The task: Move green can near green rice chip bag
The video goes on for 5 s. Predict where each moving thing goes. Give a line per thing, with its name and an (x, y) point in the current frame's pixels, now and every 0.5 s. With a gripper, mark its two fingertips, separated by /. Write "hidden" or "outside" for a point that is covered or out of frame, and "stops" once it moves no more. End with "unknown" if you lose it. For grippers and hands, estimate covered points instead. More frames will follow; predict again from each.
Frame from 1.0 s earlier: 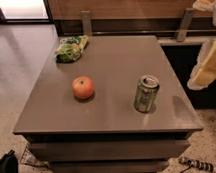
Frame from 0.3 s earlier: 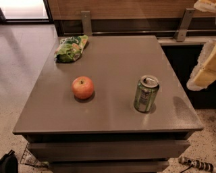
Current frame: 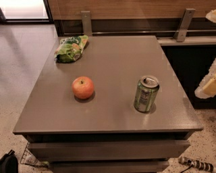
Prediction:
green soda can: (146, 94) (146, 94) (146, 94) (146, 94) (146, 94) (146, 94) (146, 94) (146, 94) (145, 95) (145, 95) (146, 82)
robot gripper: (198, 94)/(208, 16) (189, 111)/(200, 47) (172, 120)/(183, 64) (162, 116)/(174, 65) (151, 112)/(164, 66) (143, 108)/(157, 67) (140, 105)/(153, 71) (137, 97)/(145, 73) (136, 94)/(141, 75) (135, 94)/(140, 76) (135, 80)/(141, 62)

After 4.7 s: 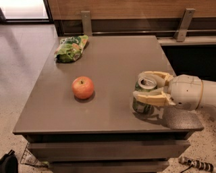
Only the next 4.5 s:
green soda can: (144, 95) (146, 75) (139, 49) (126, 29) (113, 27) (103, 35) (99, 39) (100, 45) stops
robot gripper: (135, 94)/(140, 76) (136, 73)/(141, 56) (127, 44)/(132, 31) (115, 22)/(120, 12) (102, 21)/(109, 12) (93, 31)/(100, 19) (90, 35)/(97, 24) (91, 40)/(98, 30) stops

